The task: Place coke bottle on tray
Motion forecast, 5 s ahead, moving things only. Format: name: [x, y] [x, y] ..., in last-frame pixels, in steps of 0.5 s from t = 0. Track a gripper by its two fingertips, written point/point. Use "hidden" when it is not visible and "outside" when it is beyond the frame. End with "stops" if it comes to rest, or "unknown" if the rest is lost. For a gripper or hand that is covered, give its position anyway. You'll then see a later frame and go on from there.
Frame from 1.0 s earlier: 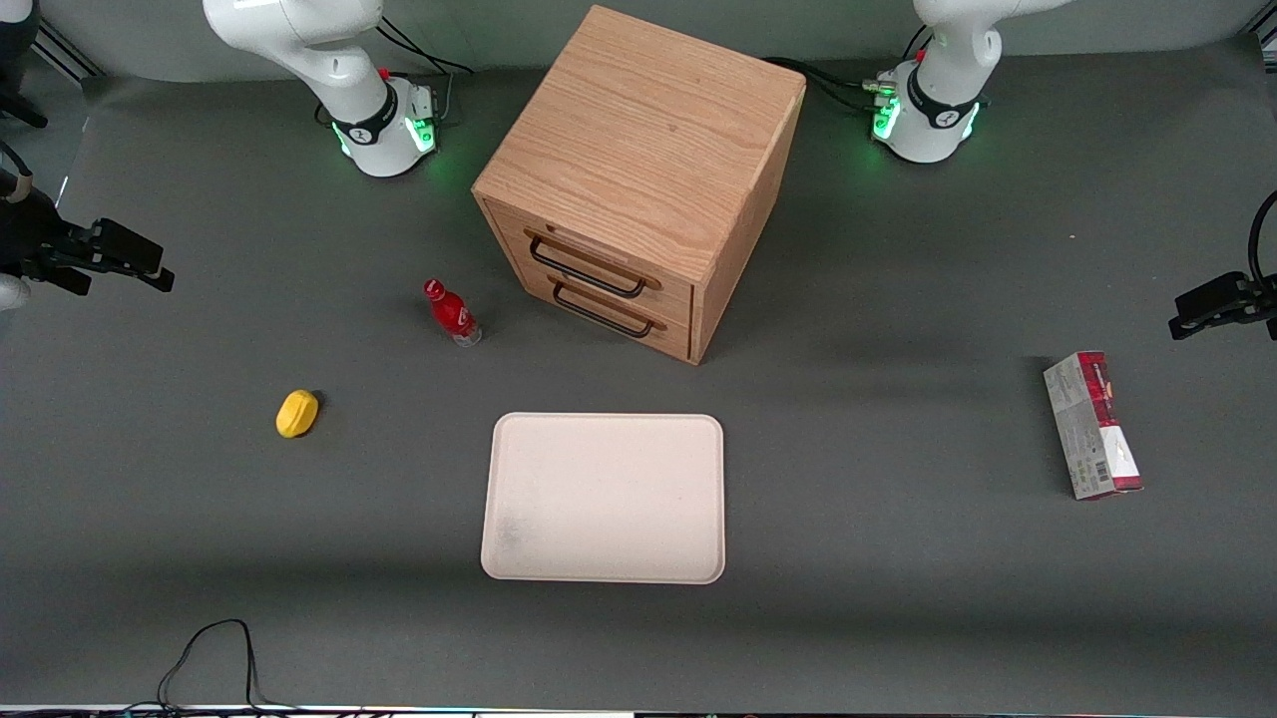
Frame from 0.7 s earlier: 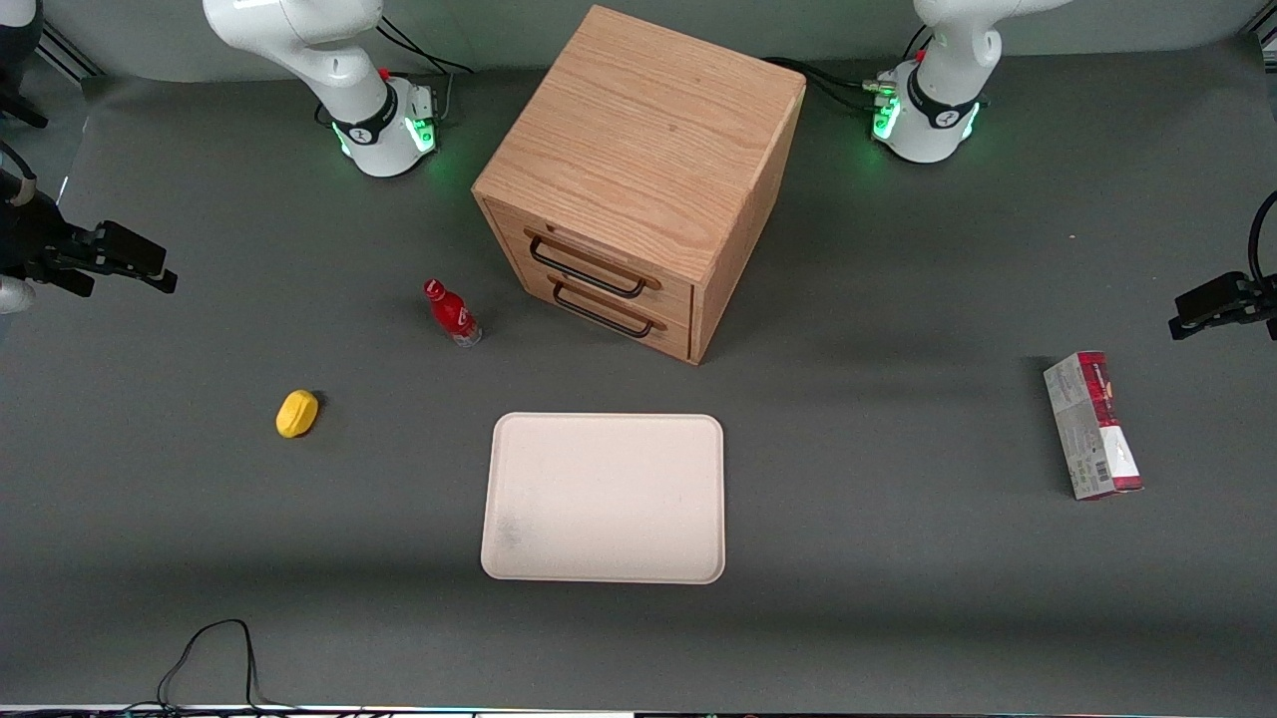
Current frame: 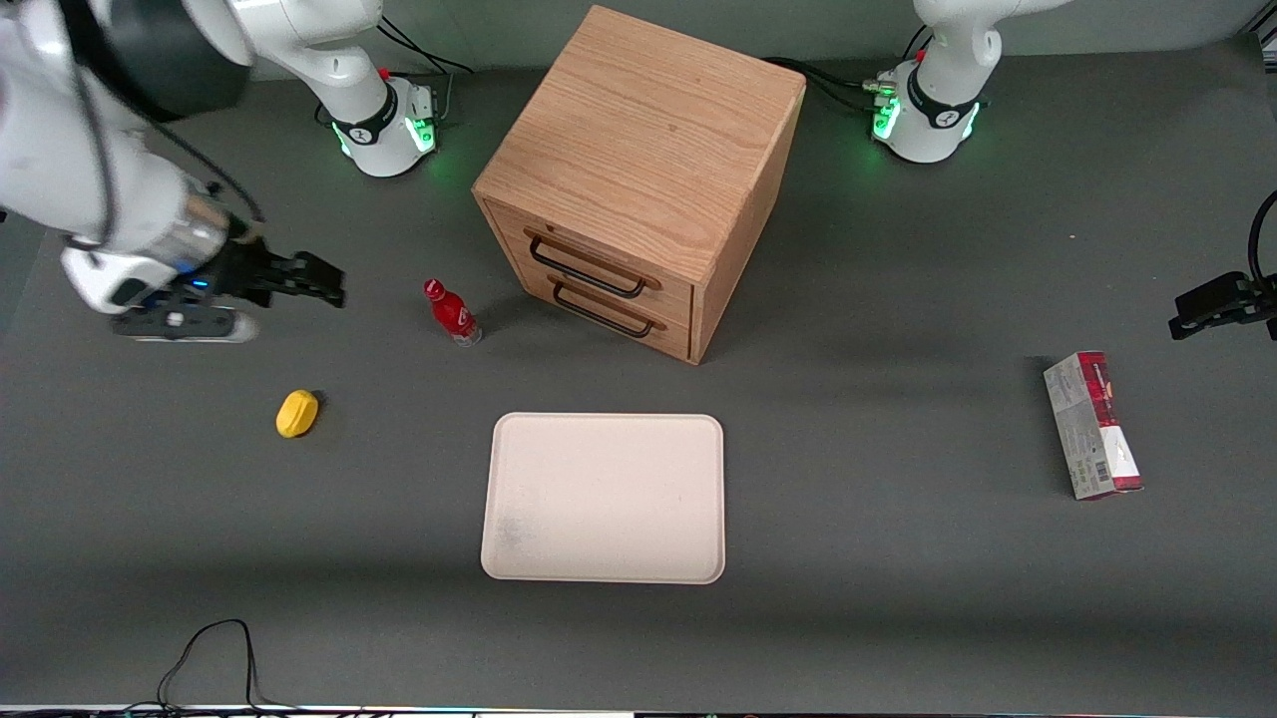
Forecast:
red coke bottle: [453, 313] [453, 313] [453, 313] [453, 313] [453, 313] [453, 314] [440, 324] [413, 343] [413, 407] [421, 482] [460, 525]
gripper: [273, 301]/[341, 301] [380, 312]/[439, 317] [395, 310]/[450, 313] [405, 303]/[459, 305] [415, 304]/[453, 305] [417, 300]/[454, 301] [427, 300]/[447, 300] [393, 322]/[416, 324] [321, 349]/[349, 352] [365, 466]/[393, 468] [427, 513]/[453, 514]

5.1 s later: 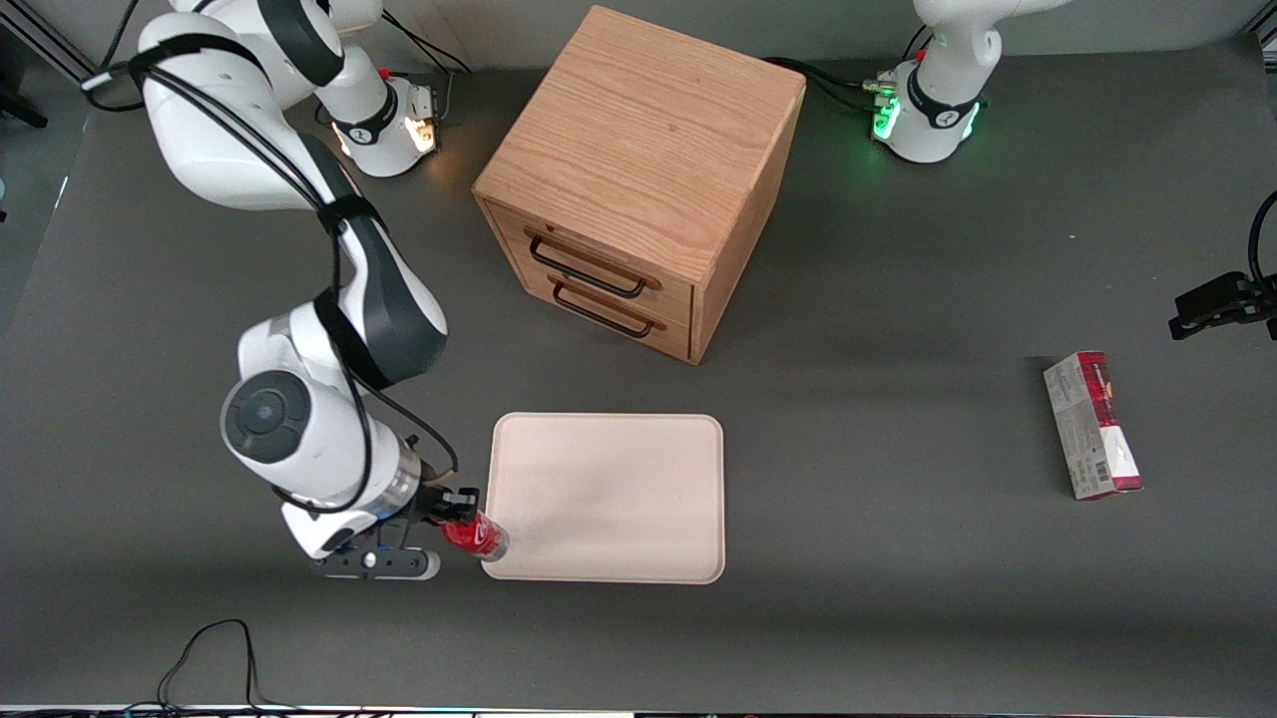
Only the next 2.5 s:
red coke bottle: [473, 533] [499, 538] [504, 529] stops
gripper: [439, 518]/[464, 519] [467, 525]/[490, 525] [468, 521]/[503, 520] [445, 526]/[507, 526] [380, 485]/[447, 481] [222, 370]/[295, 363]

